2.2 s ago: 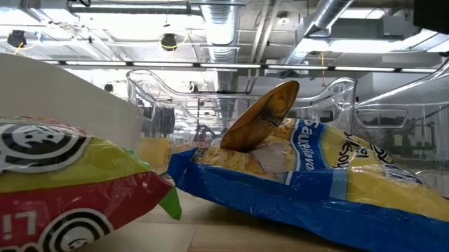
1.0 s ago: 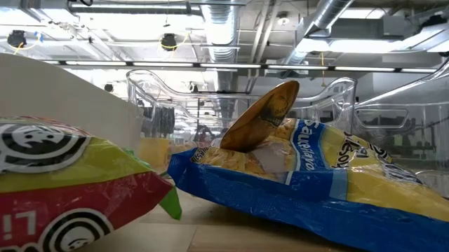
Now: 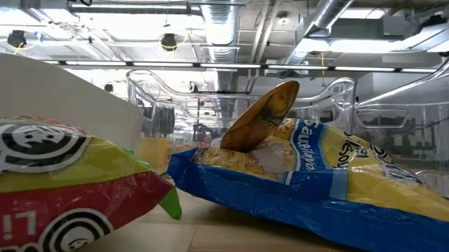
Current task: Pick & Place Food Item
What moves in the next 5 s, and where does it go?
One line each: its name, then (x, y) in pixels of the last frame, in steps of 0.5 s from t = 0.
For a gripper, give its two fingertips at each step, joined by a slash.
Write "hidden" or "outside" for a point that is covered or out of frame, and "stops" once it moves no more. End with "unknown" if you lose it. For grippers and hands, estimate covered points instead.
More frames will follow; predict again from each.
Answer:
pink and green snack bag: (191, 152) (191, 152) (191, 152) (191, 152) (191, 152) (191, 152) (191, 152) (191, 152) (191, 152) (191, 152) (190, 131)
left gripper: outside outside outside (223, 21)/(230, 10) (190, 68)/(206, 58) (177, 98)/(195, 92) (176, 118)/(193, 116) (175, 139)/(192, 139) (172, 145)/(185, 144) (175, 147)/(182, 146) (176, 123)/(182, 121)

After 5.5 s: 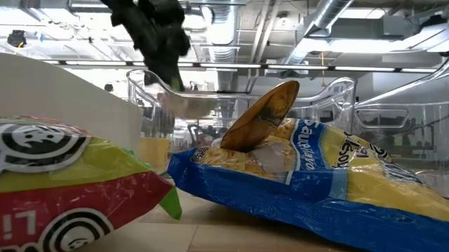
pink and green snack bag: (188, 104) (211, 36) (261, 39) (289, 84) (291, 116) (288, 137) hidden hidden hidden hidden hidden
blue and yellow cheese bag: (323, 183) (323, 183) (323, 183) (323, 183) (323, 183) (323, 183) (335, 187) stops
left gripper: (176, 93)/(182, 90) (198, 20)/(205, 17) (230, 18)/(237, 15) (257, 64)/(265, 60) (258, 96)/(266, 92) (260, 124)/(269, 120) (251, 132)/(279, 125) (249, 119)/(281, 109) (187, 110)/(191, 106) (199, 106)/(206, 101) (212, 101)/(220, 97)

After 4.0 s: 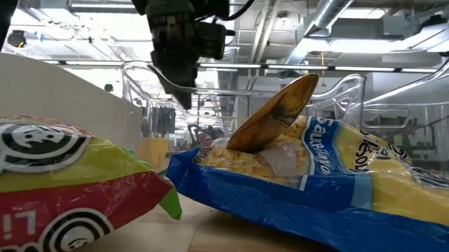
left gripper: (187, 110)/(191, 106) (199, 106)/(206, 101) (212, 101)/(220, 97) (204, 81)/(213, 77) (166, 38)/(174, 33) (127, 59)/(139, 56) (108, 116)/(125, 114) (116, 133)/(138, 130) (123, 142)/(146, 140) stops

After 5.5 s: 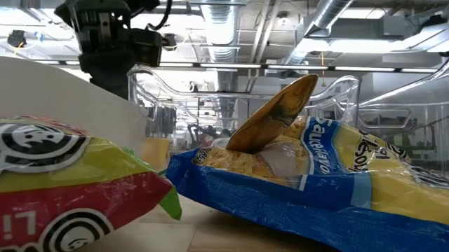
left gripper: (121, 128)/(134, 127) (125, 31)/(132, 30) (118, 12)/(123, 11) (117, 9)/(122, 9) (117, 10)/(123, 10) outside outside outside outside outside outside

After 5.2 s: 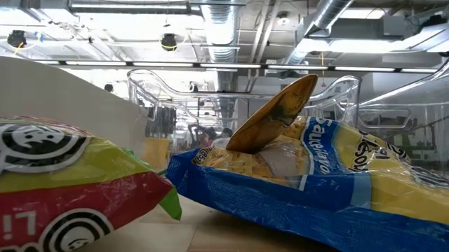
small beige carton: hidden hidden hidden hidden hidden hidden (110, 4) (158, 2) (173, 1) hidden hidden

